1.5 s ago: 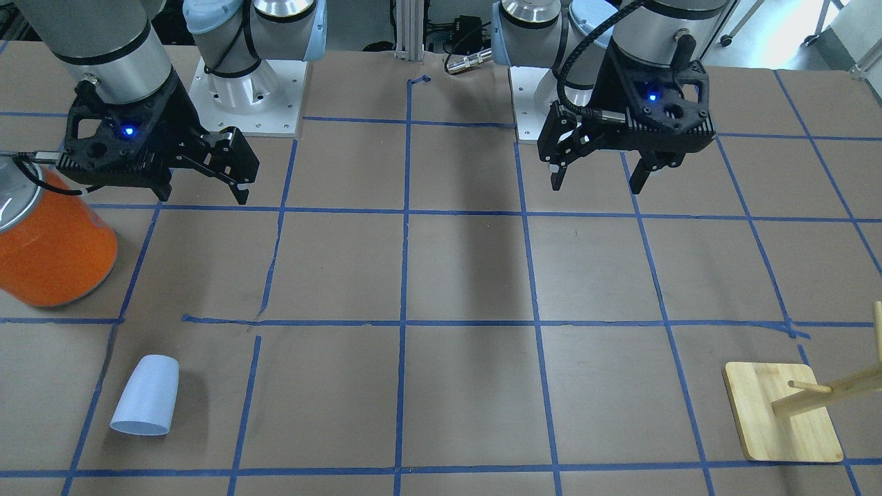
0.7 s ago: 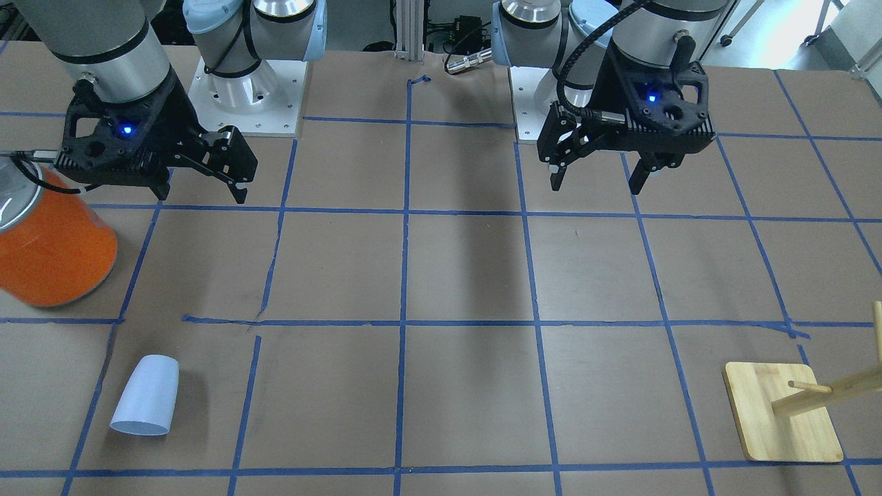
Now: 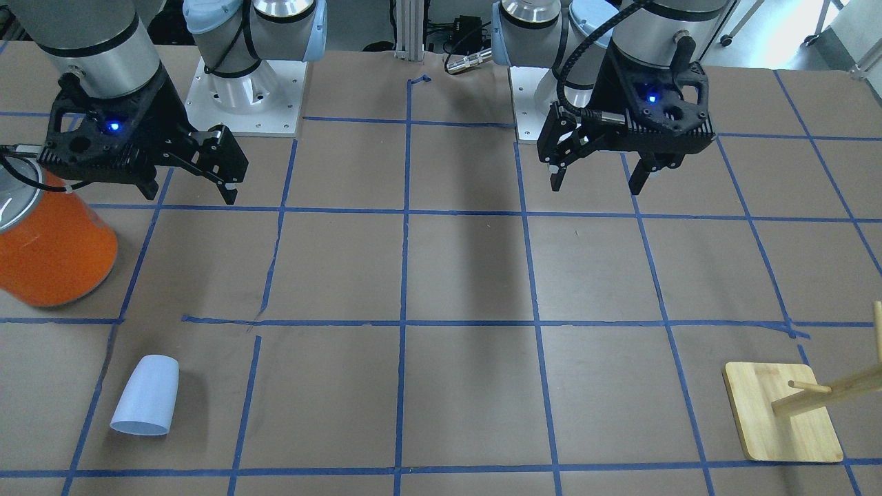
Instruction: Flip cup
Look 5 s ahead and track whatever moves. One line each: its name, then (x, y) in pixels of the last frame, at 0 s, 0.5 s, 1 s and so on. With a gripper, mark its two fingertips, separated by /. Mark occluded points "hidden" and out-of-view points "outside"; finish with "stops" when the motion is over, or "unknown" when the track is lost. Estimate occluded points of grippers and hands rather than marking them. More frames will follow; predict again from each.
light blue cup: (146, 395) (146, 395) (146, 395) (146, 395) (146, 395) (146, 395) (146, 395) (146, 395) (148, 397) (141, 403) (221, 403)
robot's right gripper: (230, 198)/(158, 194) (203, 209)/(132, 202) (151, 274)/(81, 268) (160, 329)/(95, 324) (171, 350)/(111, 344) (173, 361)/(115, 355) (180, 367)/(124, 361) (186, 376)/(131, 371) (185, 386)/(135, 382) (173, 392)/(126, 389) (229, 382)/(180, 394)

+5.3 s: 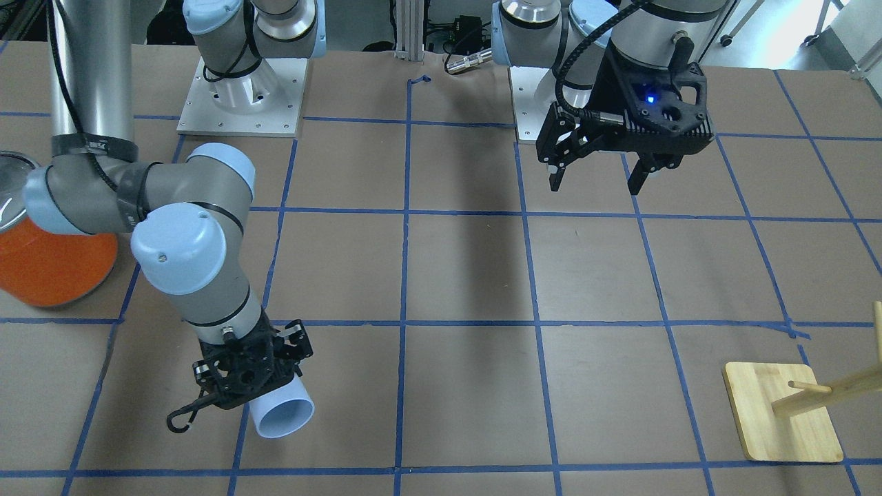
light blue cup: (277, 401) (373, 380) (405, 366) (429, 354) (454, 341) (461, 340) stops
robot's left gripper: (628, 191)/(556, 188) (628, 191)/(556, 188) (629, 191)/(557, 188) (630, 191)/(558, 187) (630, 190)/(558, 187) (630, 191)/(558, 187) (630, 190)/(559, 187) (628, 194)/(557, 190) (589, 230)/(530, 221) (560, 271)/(510, 256) (532, 311)/(493, 292)
robot's right gripper: (293, 372)/(246, 392) (376, 352)/(344, 385) (410, 342)/(400, 380) (434, 328)/(431, 366) (445, 322)/(441, 359) (452, 313)/(446, 358) (453, 298)/(441, 345) (376, 294)/(340, 335) (252, 281)/(186, 307) (203, 216)/(130, 215) (203, 183)/(132, 175)

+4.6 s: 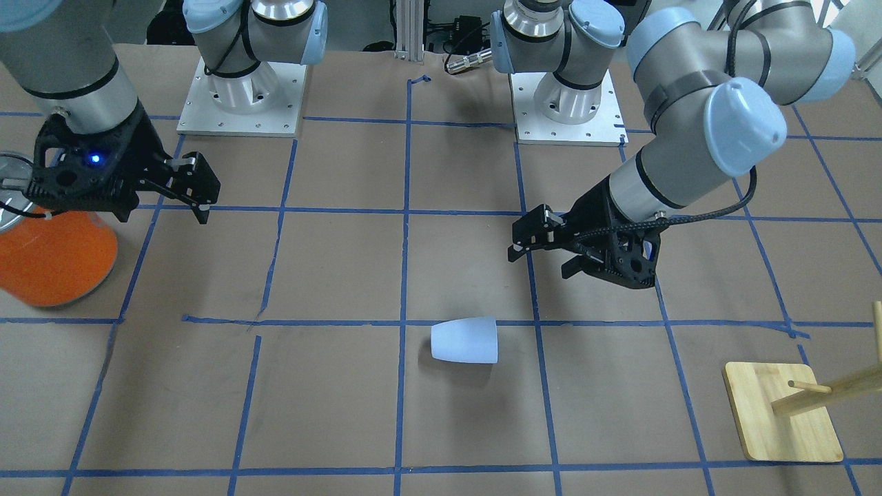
light blue cup: (464, 340) (464, 340) (464, 340) (464, 340) (464, 340) (464, 340) (462, 340) (459, 339) (502, 337) (557, 335) (605, 339)
robot's left gripper: (555, 281)/(507, 265) (527, 317)/(489, 297) (510, 336)/(476, 317) (508, 342)/(475, 324) (501, 340)/(469, 324) (487, 340)/(460, 326) (465, 337)/(453, 330) (458, 332)/(457, 331) (479, 326)/(478, 325) (550, 330)/(547, 330) (594, 332)/(591, 332)
robot's right gripper: (202, 206)/(130, 203) (201, 181)/(129, 173) (212, 188)/(142, 182) (211, 192)/(141, 187) (219, 187)/(148, 183) stops

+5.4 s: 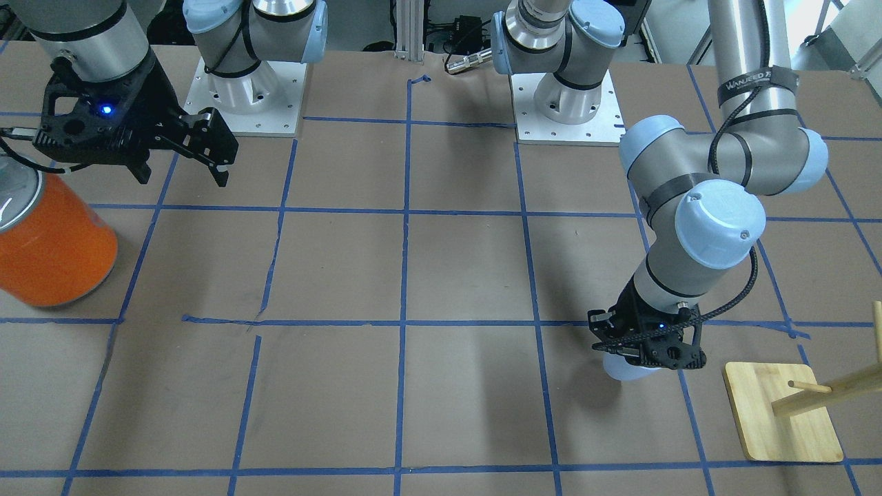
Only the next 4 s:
light blue cup: (631, 354) (631, 368) (631, 380) stops
robot's left gripper: (613, 348)/(610, 348) (617, 371)/(614, 370) (613, 379)/(610, 379) (624, 381)/(604, 380) (646, 337)/(592, 334) (644, 239)/(585, 234) (654, 191)/(591, 186) (656, 182)/(591, 176) (655, 181)/(589, 176)

